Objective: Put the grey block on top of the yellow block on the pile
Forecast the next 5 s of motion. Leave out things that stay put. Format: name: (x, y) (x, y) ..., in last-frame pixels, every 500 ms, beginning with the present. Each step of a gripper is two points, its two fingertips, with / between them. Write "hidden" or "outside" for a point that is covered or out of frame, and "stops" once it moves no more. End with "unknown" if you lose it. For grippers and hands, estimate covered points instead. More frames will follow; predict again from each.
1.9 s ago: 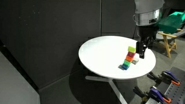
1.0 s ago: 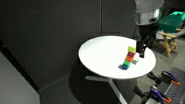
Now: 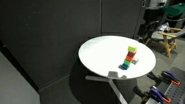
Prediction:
gripper: (149, 39)/(141, 43) (152, 36)/(144, 38) (154, 35)/(146, 37) (155, 36)/(148, 38) (155, 39)/(149, 41) (157, 44)/(151, 45) (157, 45)/(150, 47) (154, 44)/(148, 47) (153, 44)/(147, 47) stops

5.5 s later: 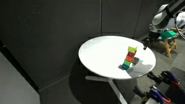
gripper: (150, 47)/(145, 50) (147, 50)/(142, 53) (145, 52)/(140, 54) (144, 53)/(139, 55) (143, 54)/(139, 56) (142, 55)/(137, 57) (141, 55)/(136, 58) (140, 56)/(136, 59) (140, 57)/(136, 60) stops

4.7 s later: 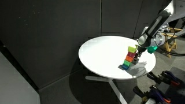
grey block: (135, 61) (135, 61) (135, 61) (135, 61) (136, 59) (137, 56) (139, 54) (140, 51) (141, 48) (142, 44) (140, 41)
gripper: (139, 57)/(135, 61) (139, 58)/(135, 61) (138, 59)/(136, 61) (138, 59)/(136, 61) (138, 57)/(136, 59) (139, 55)/(137, 57) (141, 52)/(139, 54) (142, 50)/(140, 51) (144, 47)/(142, 48) (146, 43)/(144, 45) (144, 39)/(141, 41)

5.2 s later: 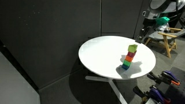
grey block: (139, 40) (139, 40) (139, 40) (139, 39) (138, 38) (138, 37) (138, 37) (137, 37) (136, 37) (134, 36) (134, 36)
gripper: (143, 38)/(140, 40) (143, 39)/(140, 40) (143, 39)/(140, 40) (143, 39)/(140, 40) (142, 37)/(139, 39) (141, 35)/(138, 37) (141, 34)/(138, 36) (141, 34)/(139, 36) (140, 35)/(138, 37) (138, 35)/(136, 37) (138, 35)/(136, 37)

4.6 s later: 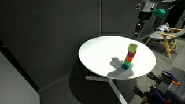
grey block: (134, 36) (134, 36) (134, 38) (135, 40) (136, 41) (136, 41) (136, 41) (136, 42) (137, 42) stops
gripper: (138, 35)/(136, 37) (138, 35)/(136, 37) (138, 36)/(136, 39) (139, 39)/(137, 41) (139, 39)/(137, 41) (139, 39)/(138, 41) (139, 39)/(138, 42) (139, 40)/(138, 42) (139, 40)/(138, 43) (140, 38)/(137, 42) (140, 37)/(137, 41)

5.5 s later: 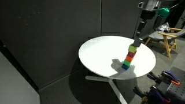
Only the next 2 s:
gripper: (141, 33)/(138, 36) (146, 29)/(142, 31) (154, 27)/(149, 29) (161, 26)/(156, 29) (164, 26)/(160, 28)

